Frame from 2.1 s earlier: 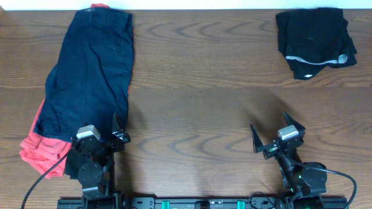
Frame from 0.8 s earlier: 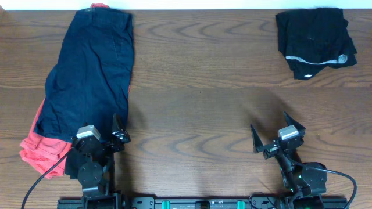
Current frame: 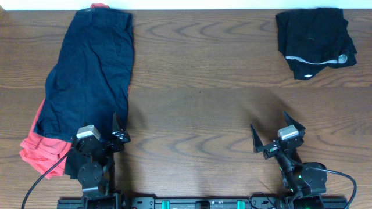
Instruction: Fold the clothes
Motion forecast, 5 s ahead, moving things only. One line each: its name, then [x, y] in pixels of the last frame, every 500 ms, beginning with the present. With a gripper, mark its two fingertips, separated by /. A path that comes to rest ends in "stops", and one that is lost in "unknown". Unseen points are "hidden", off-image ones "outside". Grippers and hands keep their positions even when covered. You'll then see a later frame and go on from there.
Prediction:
robot's left gripper: [88, 123]/[116, 115] [88, 123]/[116, 115] [88, 123]/[116, 115] [88, 123]/[116, 115] [87, 123]/[116, 114] [80, 105]/[111, 96] [76, 79]/[108, 72] [94, 82]/[122, 77] [98, 39]/[126, 36] [109, 34]/[132, 32] [107, 23]/[128, 20]
robot's right gripper: [252, 125]/[282, 113] [254, 124]/[284, 113] [255, 123]/[286, 113] [257, 121]/[289, 110] [259, 117]/[292, 107] [259, 90]/[294, 78] [239, 58]/[266, 42] [231, 53]/[255, 38] [230, 51]/[254, 36] [231, 57]/[254, 43] [231, 57]/[254, 43]

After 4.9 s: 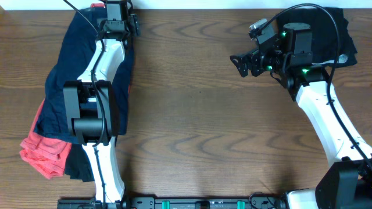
navy blue shorts: [100, 75] [100, 75] [102, 72] [103, 70] [129, 71] [154, 73] [157, 72] [159, 71] [162, 71] [170, 67] [189, 55]
robot's left gripper: [107, 24]/[129, 21] [111, 32]/[130, 29] [115, 28]/[118, 28] [114, 13]/[115, 13] [118, 6]/[118, 6] outside [155, 4]/[156, 5] [151, 10]/[152, 11] [149, 10]/[150, 10] [142, 10]/[143, 10] [125, 19]/[126, 19]
robot's right gripper: [231, 57]/[254, 43] [231, 57]/[255, 42] [231, 55]/[255, 41] [231, 54]/[255, 41] [230, 54]/[254, 42] [220, 59]/[239, 47] [218, 61]/[234, 45] [217, 65]/[226, 45] [207, 74]/[209, 61] [229, 48]/[229, 48] [275, 40]/[275, 40]

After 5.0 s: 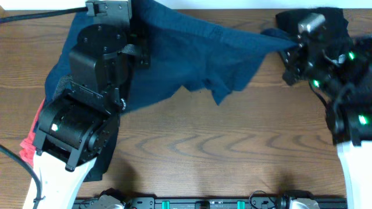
navy blue shorts: [189, 55] [228, 89] [220, 94] [216, 85] [210, 79] [208, 75] stops
robot's left gripper: [125, 19]/[126, 19] [138, 52]/[139, 52] [148, 51]/[149, 51] [162, 42]/[163, 42] [157, 25]/[158, 25] [148, 16]/[174, 10] [132, 30]/[162, 29] [130, 57]/[159, 56] [132, 65]/[160, 64] stops
robot's right gripper: [275, 40]/[275, 40] [322, 74]/[322, 74] [306, 54]/[306, 54] [271, 41]/[271, 41] [248, 32]/[248, 32] [241, 20]/[259, 16] [235, 40]/[260, 36] [238, 84]/[260, 84] [255, 93]/[259, 94] [269, 92]/[271, 92] [271, 100]/[273, 101]

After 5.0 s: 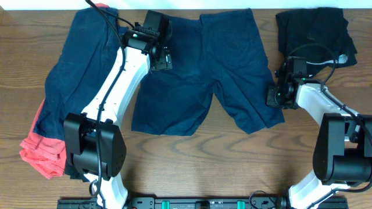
folded black garment: [315, 41] [315, 41] [315, 41] [315, 41] [316, 41] [318, 40] [326, 41] stops
robot's left gripper: [132, 64]/[160, 62] [133, 64]/[161, 62] [133, 64]/[161, 62] [133, 63]/[161, 61] [133, 63]/[161, 61] [133, 63]/[161, 61] [133, 63]/[162, 61] [134, 61]/[162, 59] [135, 61]/[163, 59] [114, 61]/[142, 57] [94, 58]/[122, 51]
robot's right gripper: [271, 100]/[273, 101] [282, 113]/[285, 114] [284, 108]/[289, 110] [291, 43]/[305, 46] [294, 36]/[312, 39] [289, 45]/[307, 47] [300, 46]/[318, 49] [301, 41]/[320, 44] [298, 26]/[323, 28] [239, 23]/[263, 21] [199, 59]/[224, 55]

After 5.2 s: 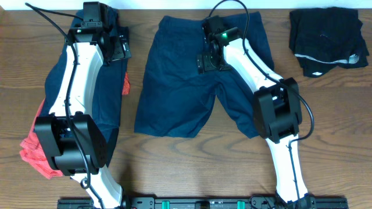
navy blue shorts: [210, 75] [221, 72] [232, 68] [238, 66] [238, 66] [238, 66] [235, 68] [228, 71] [222, 74] stops
robot's left gripper: [94, 58]/[122, 52] [95, 57]/[123, 52] [96, 56]/[124, 51] [128, 41]/[153, 44] [158, 47]/[180, 52] [174, 54]/[188, 58] [163, 64]/[164, 64] [145, 90]/[146, 90] [141, 82]/[143, 82] [135, 64]/[147, 64] [135, 48]/[152, 47]
robot's right gripper: [202, 69]/[227, 67] [206, 70]/[229, 66] [234, 54]/[255, 48] [222, 51]/[241, 45] [233, 15]/[259, 3] [239, 18]/[265, 7] [239, 22]/[264, 13] [228, 39]/[251, 32] [228, 64]/[250, 60] [221, 85]/[243, 77] [217, 78]/[239, 70]

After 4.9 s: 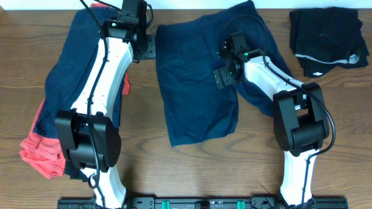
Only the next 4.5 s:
navy blue shorts: [220, 72] [218, 76] [215, 81] [211, 87] [210, 88] [210, 88] [207, 88] [197, 87] [187, 86] [181, 86]
robot's left gripper: [135, 51]/[151, 50] [135, 42]/[155, 43] [129, 48]/[154, 50] [136, 33]/[161, 35] [152, 42]/[174, 46] [158, 44]/[170, 46] [160, 50]/[160, 50] [136, 40]/[137, 40] [131, 39]/[132, 39] [131, 39]/[131, 39]
robot's right gripper: [218, 81]/[240, 73] [215, 76]/[235, 65] [212, 97]/[230, 86] [207, 100]/[225, 92] [212, 80]/[233, 69] [218, 69]/[241, 59] [222, 66]/[247, 59] [233, 75]/[260, 71] [240, 94]/[256, 93] [240, 73]/[248, 72]

